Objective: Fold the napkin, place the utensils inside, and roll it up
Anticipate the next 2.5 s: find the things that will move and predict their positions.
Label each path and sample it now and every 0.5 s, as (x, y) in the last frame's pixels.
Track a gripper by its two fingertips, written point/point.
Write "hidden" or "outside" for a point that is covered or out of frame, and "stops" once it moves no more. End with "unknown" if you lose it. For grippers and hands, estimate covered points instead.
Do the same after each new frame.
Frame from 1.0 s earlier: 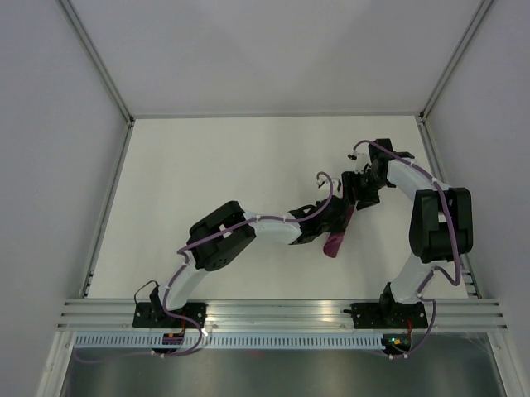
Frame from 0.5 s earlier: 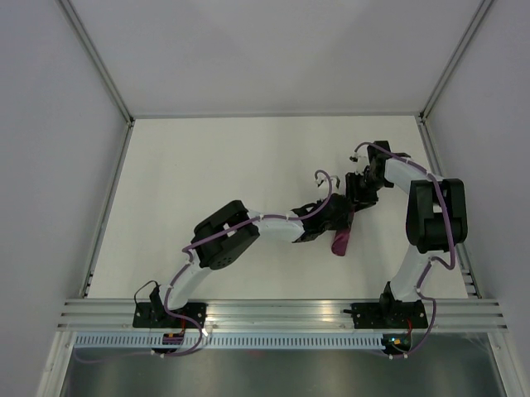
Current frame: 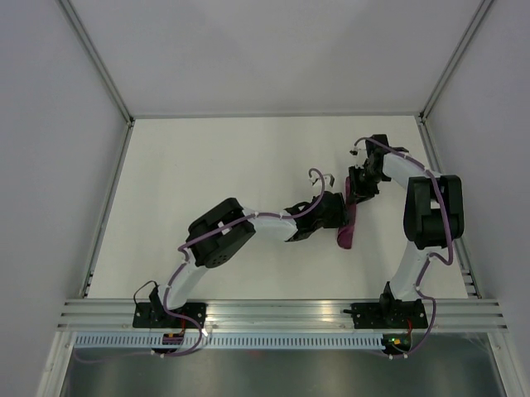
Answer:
rolled purple napkin: (348, 213) (354, 195) stops
robot's left gripper: (339, 217)/(350, 216) (320, 224)/(332, 224) (316, 223)/(328, 224) (315, 217)/(327, 218) (287, 207)/(300, 210) (250, 206)/(266, 210)
robot's right gripper: (351, 202)/(355, 202) (353, 185)/(358, 184) (347, 184)/(358, 182) (343, 176)/(359, 174) (380, 155)/(402, 152) (376, 184)/(400, 177)

